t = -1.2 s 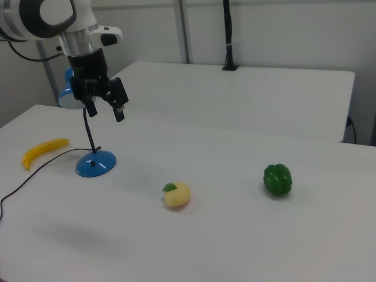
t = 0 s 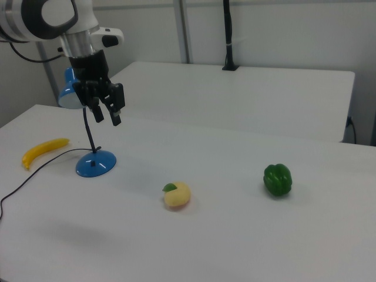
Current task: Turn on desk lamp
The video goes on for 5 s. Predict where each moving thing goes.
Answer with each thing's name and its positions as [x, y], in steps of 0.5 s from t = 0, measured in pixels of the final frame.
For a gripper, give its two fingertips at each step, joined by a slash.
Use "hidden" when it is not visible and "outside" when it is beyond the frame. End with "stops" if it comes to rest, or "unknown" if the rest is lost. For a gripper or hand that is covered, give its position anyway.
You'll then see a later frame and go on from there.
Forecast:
black two-finger gripper: [100, 121]/[117, 124] [101, 130]/[111, 131] [102, 139]/[105, 139] [93, 157]/[95, 156] [91, 160]/[94, 160] stops

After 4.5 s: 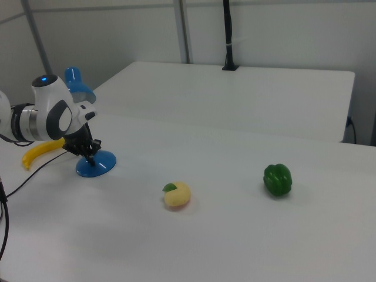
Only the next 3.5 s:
black two-finger gripper: [91, 163]/[94, 163] [91, 163]/[94, 162] [93, 163]/[96, 162] [102, 162]/[105, 162] [109, 154]/[112, 154] [111, 134]/[117, 133] [107, 124]/[124, 127] [104, 118]/[129, 123]

